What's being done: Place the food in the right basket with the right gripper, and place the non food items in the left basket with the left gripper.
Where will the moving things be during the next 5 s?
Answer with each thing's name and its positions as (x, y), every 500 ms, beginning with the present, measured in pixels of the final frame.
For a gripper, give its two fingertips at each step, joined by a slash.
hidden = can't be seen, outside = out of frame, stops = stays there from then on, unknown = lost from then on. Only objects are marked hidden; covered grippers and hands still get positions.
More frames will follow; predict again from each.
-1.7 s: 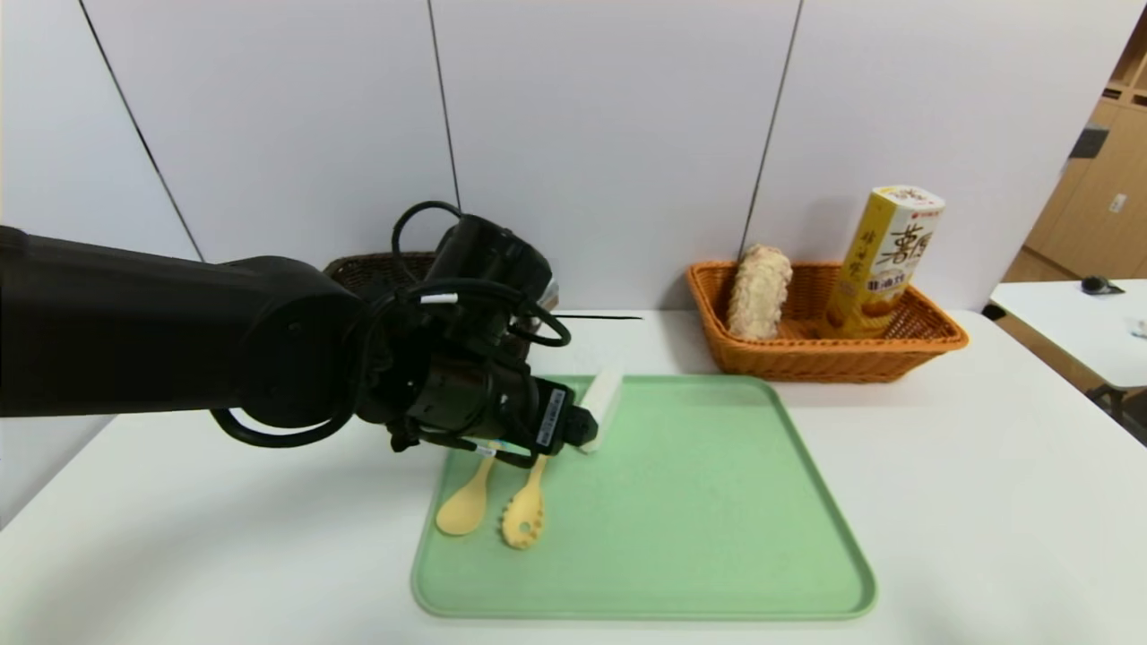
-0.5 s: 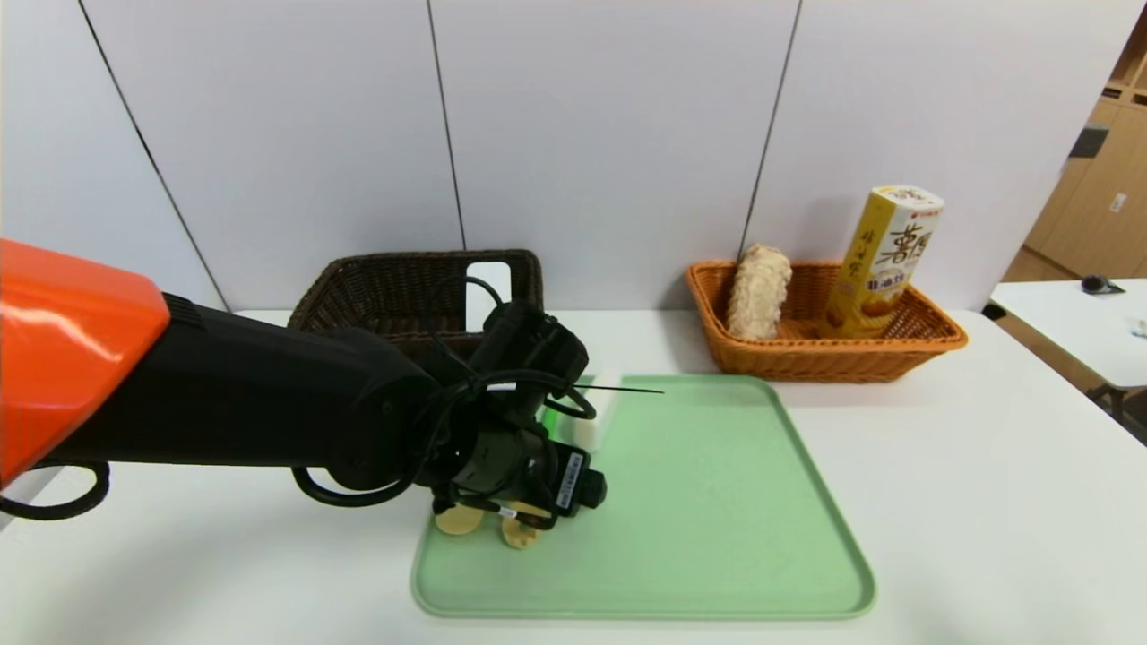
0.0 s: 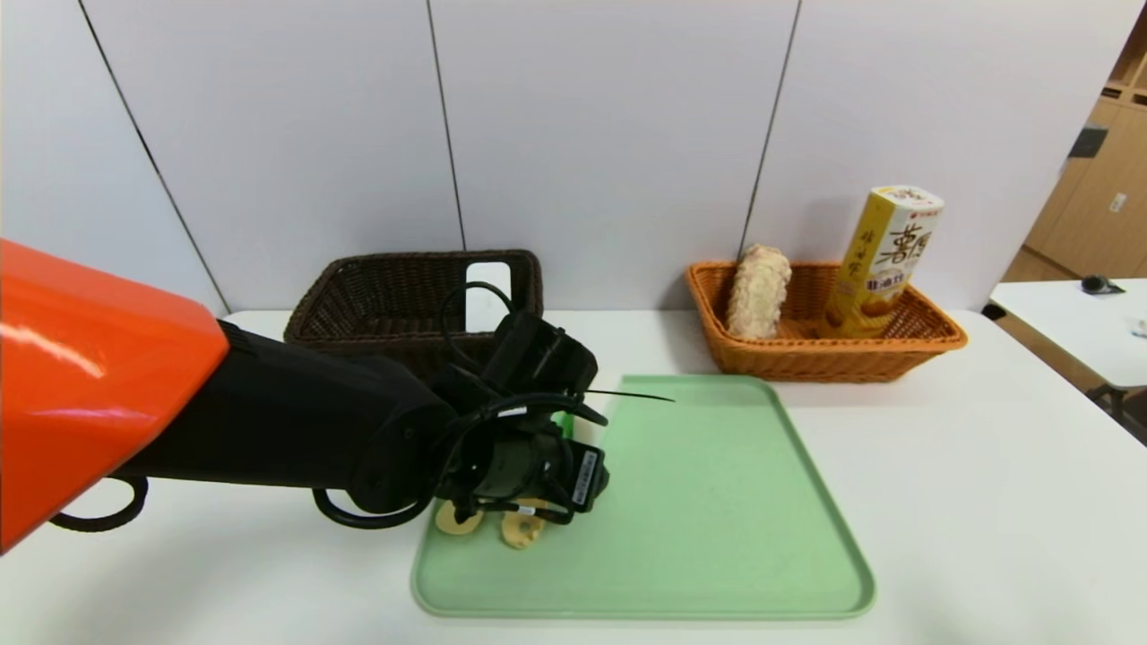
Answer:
green-handled pasta fork: (543, 475) (547, 477) (550, 437) (522, 326) (464, 286) (414, 289) (400, 306) hidden (401, 312) stops
white soap-like block: (584, 412) (625, 427) (641, 434) stops
robot's left gripper: (543, 461)/(602, 481) (560, 476)/(562, 477) (553, 466)/(555, 467) (541, 321)/(543, 321) (414, 215)/(416, 216) (398, 260)/(400, 260) (372, 256)/(414, 261) (462, 213)/(522, 237) (635, 324)/(701, 402) (645, 398)/(703, 479) (611, 388)/(661, 451)

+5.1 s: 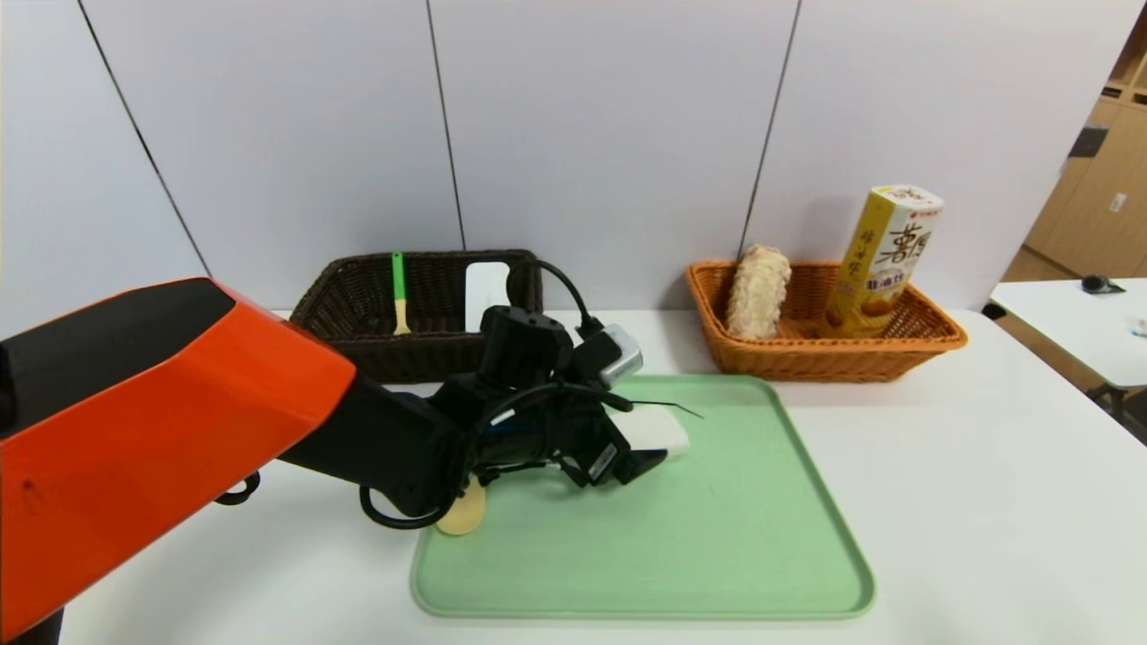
white soap-like block: (643, 437) (641, 433) (638, 428) (639, 417) (599, 341) (438, 208) (395, 245) (407, 280) (425, 310) (437, 330) (437, 330)
robot's left gripper: (609, 389)/(659, 451) (610, 396)/(659, 458) (619, 402)/(657, 452) (625, 407)/(652, 443) (622, 323)/(655, 355) (396, 195)/(438, 207) (372, 246)/(412, 253) (385, 265)/(423, 273) (392, 276)/(435, 286) (385, 233)/(444, 247) (421, 252)/(496, 278)

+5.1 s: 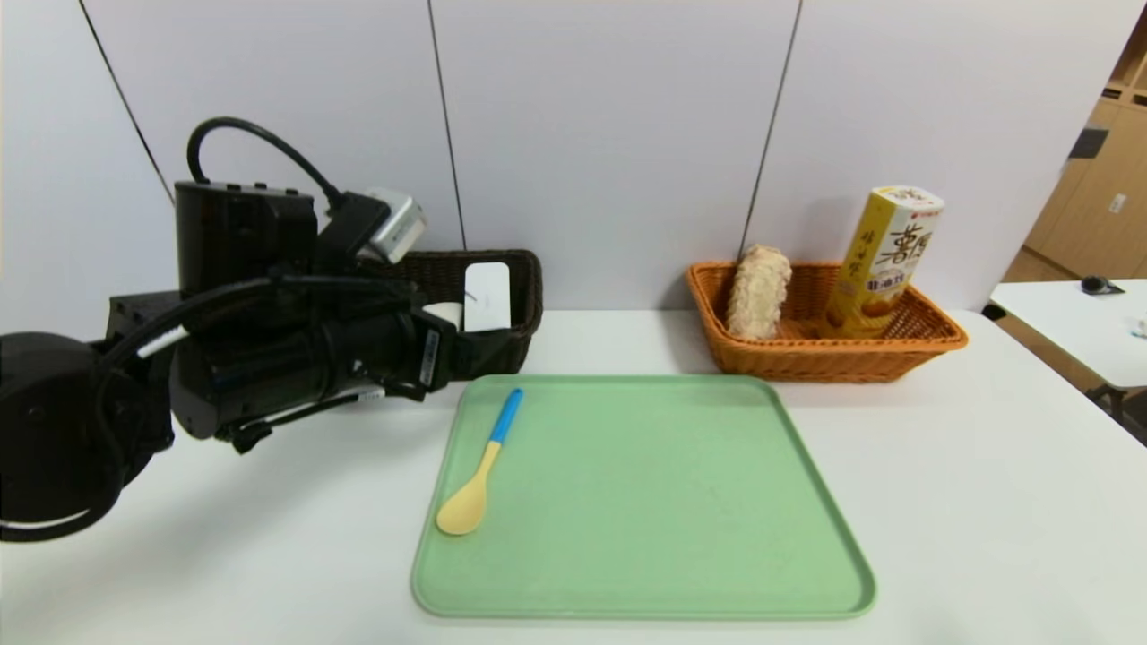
blue-handled spoon: (482, 466) (482, 466) (482, 466) (482, 466) (484, 468) (499, 481) (498, 471) (510, 315) (448, 280) (403, 271) (402, 295)
robot's left gripper: (425, 298)/(500, 329) (454, 399)/(530, 422) (491, 422)/(566, 433) (492, 436)/(565, 449) (497, 440)/(553, 452) (521, 444)/(524, 444) (521, 430)/(524, 431) (535, 279)/(538, 279) (420, 181)/(422, 181) (410, 232)/(413, 232) (399, 255)/(417, 257)

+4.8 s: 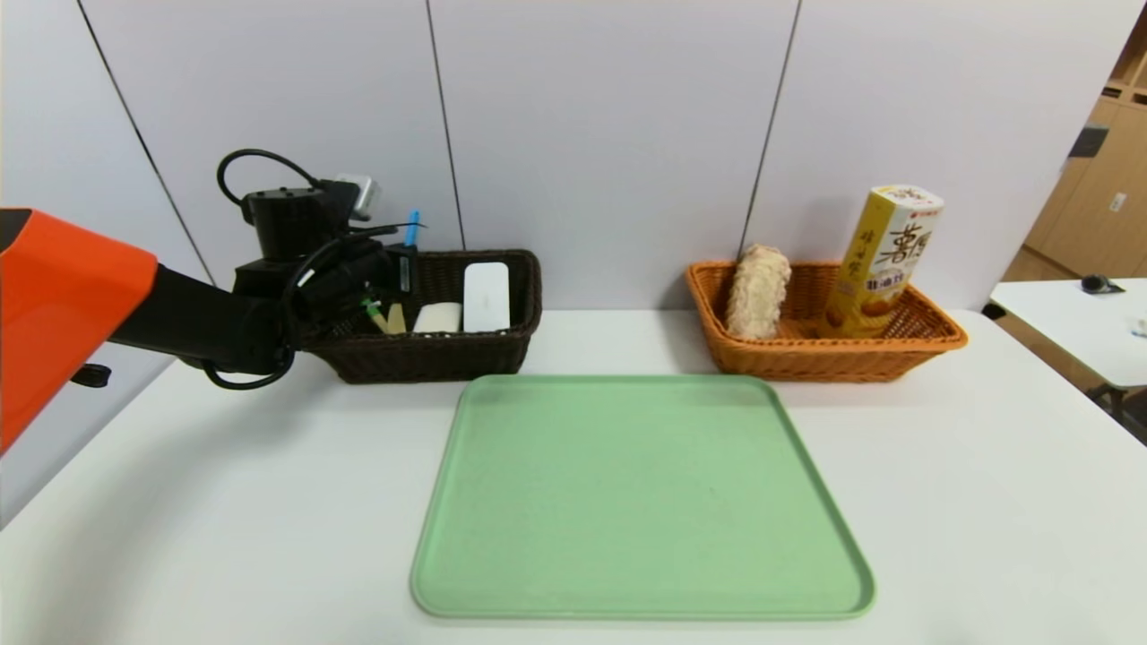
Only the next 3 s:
robot's left gripper: (408, 250)/(410, 251) (387, 239)/(424, 245) (296, 173)/(367, 179) (9, 268)/(146, 273) outside outside outside

